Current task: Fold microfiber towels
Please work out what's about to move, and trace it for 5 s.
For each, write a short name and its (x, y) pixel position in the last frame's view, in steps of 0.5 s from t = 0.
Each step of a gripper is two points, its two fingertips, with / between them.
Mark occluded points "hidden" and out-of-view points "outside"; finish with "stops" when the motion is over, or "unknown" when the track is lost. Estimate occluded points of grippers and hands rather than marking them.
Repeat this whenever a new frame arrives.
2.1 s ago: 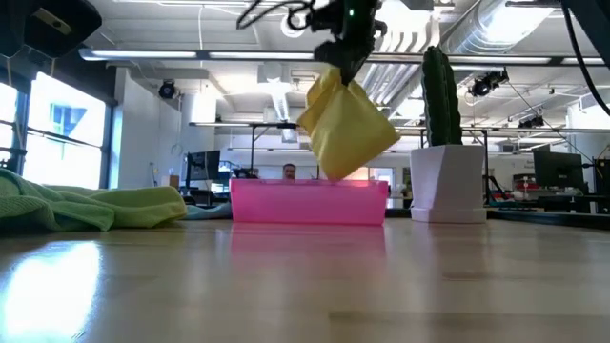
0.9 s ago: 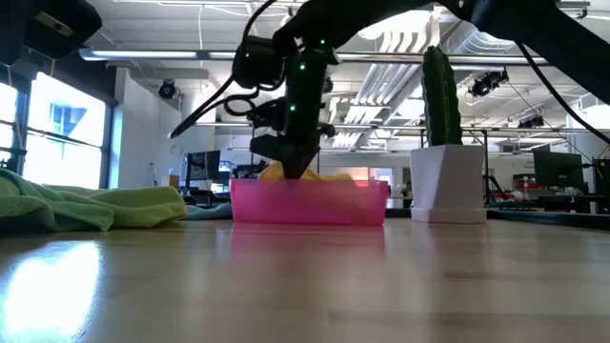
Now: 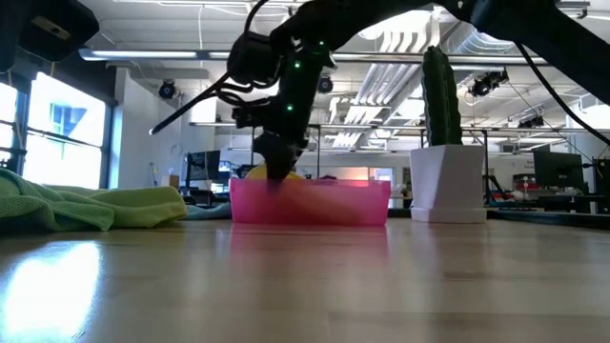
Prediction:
blue microfiber towel: hidden hidden hidden hidden hidden hidden hidden hidden (608, 228) (440, 234) (394, 232)
robot's left gripper: outside outside outside outside (26, 74)/outside (92, 57)/(73, 52) (136, 5)/outside outside outside outside (135, 3)/outside
robot's right gripper: (272, 191)/(276, 186) (257, 162)/(258, 159) (286, 167)/(287, 165) (299, 175)/(300, 174) (352, 129)/(352, 129) (515, 126)/(513, 127) outside outside outside (448, 263)/(463, 260) (377, 153)/(389, 159)

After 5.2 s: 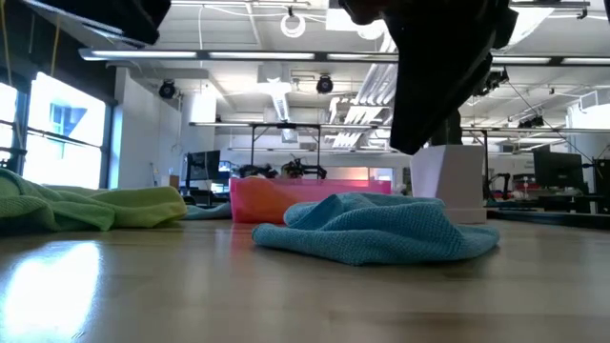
blue microfiber towel: (376, 231) (376, 231) (376, 231) (367, 227) (345, 216) (324, 205) (284, 181) (244, 158) (243, 153) (242, 147) (238, 154)
robot's left gripper: (155, 35)/(132, 22) (259, 106)/(240, 100) (330, 201)/(328, 203) (333, 231)/(334, 232) (331, 219)/(331, 219) (250, 124)/(250, 124) (232, 82)/(231, 82) (222, 44)/(222, 44) (208, 2)/(208, 2) (208, 3)/(208, 3) (181, 25)/(181, 25)
robot's right gripper: (399, 148)/(407, 152) (480, 148)/(481, 158) (571, 136)/(560, 151) (568, 136)/(557, 151) (488, 133)/(484, 143) (328, 99)/(329, 103) (250, 84)/(251, 101) (246, 33)/(245, 69) (258, 67)/(264, 90) (317, 165)/(318, 171) (328, 171)/(328, 171)

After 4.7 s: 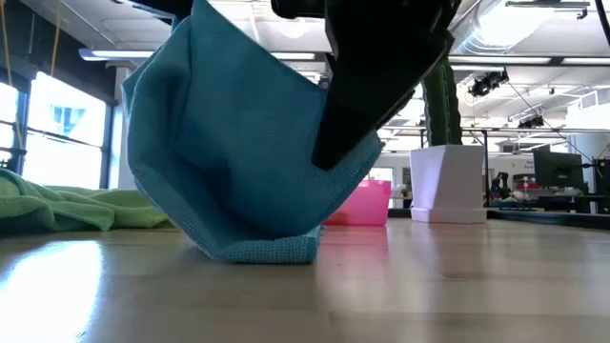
blue microfiber towel: (242, 145) (235, 160) (229, 174) (220, 164) (217, 158) (216, 159) (213, 155) (217, 159) (224, 160) (235, 170) (245, 175)
robot's left gripper: (204, 13)/(204, 12) (168, 51)/(168, 51) (164, 93)/(156, 90) (139, 100)/(111, 92) (125, 128)/(98, 121) (85, 127)/(49, 118) (70, 125)/(31, 115) (101, 135)/(72, 128) (103, 177)/(73, 176) (36, 189)/outside (78, 187)/(43, 185)
robot's right gripper: (320, 167)/(320, 169) (333, 167)/(333, 167) (362, 130)/(362, 130) (320, 46)/(320, 46) outside outside outside outside outside (391, 17)/(391, 17) (357, 16)/(357, 16)

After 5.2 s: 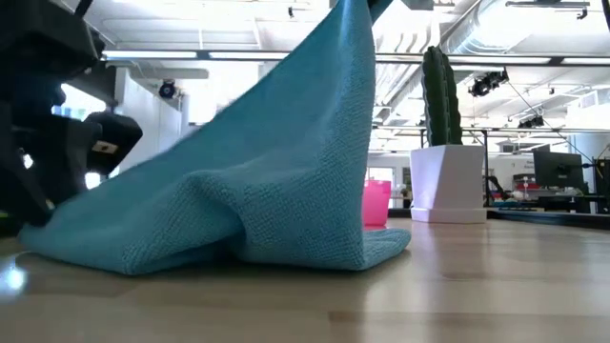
blue microfiber towel: (248, 173) (251, 170) (268, 170) (285, 163) (305, 160) (294, 145) (286, 124) (321, 129) (320, 134) (325, 156) (327, 170)
robot's left gripper: (76, 217)/(40, 219) (53, 244)/(5, 249) (63, 237)/(17, 242) (123, 215)/(93, 219) (153, 203)/(152, 203) (163, 53)/(163, 53) outside outside outside (153, 80)/(153, 80) (53, 112)/(53, 112)
robot's right gripper: (357, 15)/(357, 15) (352, 15)/(352, 15) (335, 18)/(335, 18) (326, 5)/(326, 5) (325, 2)/(325, 2) outside outside outside outside (436, 64)/(436, 64) (552, 79)/(552, 79)

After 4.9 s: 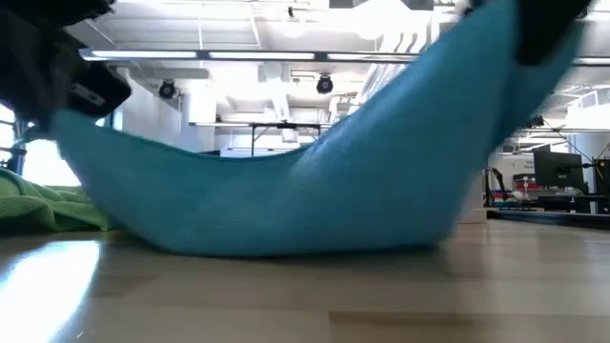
blue microfiber towel: (329, 173) (320, 154) (310, 135) (306, 127) (320, 159) (331, 192) (329, 212) (323, 213) (325, 218) (328, 222) (329, 225)
robot's left gripper: (48, 123)/(48, 123) (189, 48)/(189, 48) outside (211, 21)/(211, 21) (107, 105)/(107, 105) (84, 107)/(84, 107) (141, 168)/(141, 168) (167, 172)/(167, 172) (181, 197)/(181, 197) (203, 185)/(202, 186) (192, 190)/(184, 196)
robot's right gripper: (521, 67)/(521, 67) (473, 50)/(473, 50) (419, 21)/(419, 21) (442, 61)/(442, 61) (542, 132)/(542, 132) outside (477, 183)/(477, 183) (472, 188)/(472, 188) (468, 193)/(463, 192) (502, 192)/(497, 194) (498, 219)/(492, 218)

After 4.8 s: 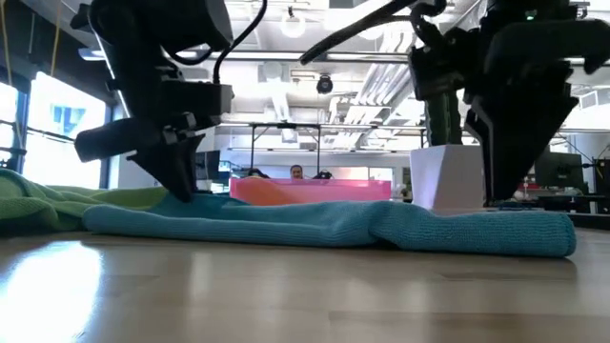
blue microfiber towel: (329, 225) (329, 225) (330, 228) (332, 230) (333, 230) (333, 230) (333, 230) (331, 231) (331, 232) (330, 232) (316, 233)
robot's left gripper: (191, 196)/(188, 198) (189, 170)/(177, 177) (147, 223)/(130, 227) (125, 221)/(104, 223) (182, 191)/(167, 195) (191, 193)/(179, 196) (177, 219)/(166, 224) (159, 227)/(149, 232) (174, 216)/(162, 220) (161, 233)/(147, 238) (133, 245)/(116, 249)
robot's right gripper: (495, 200)/(490, 202) (508, 249)/(500, 243) (512, 252)/(500, 244) (531, 237)/(515, 228) (497, 224)/(490, 215) (495, 244)/(492, 233) (500, 244)/(498, 234) (508, 214)/(511, 206) (525, 204)/(540, 205) (531, 230)/(547, 233) (510, 232)/(531, 235)

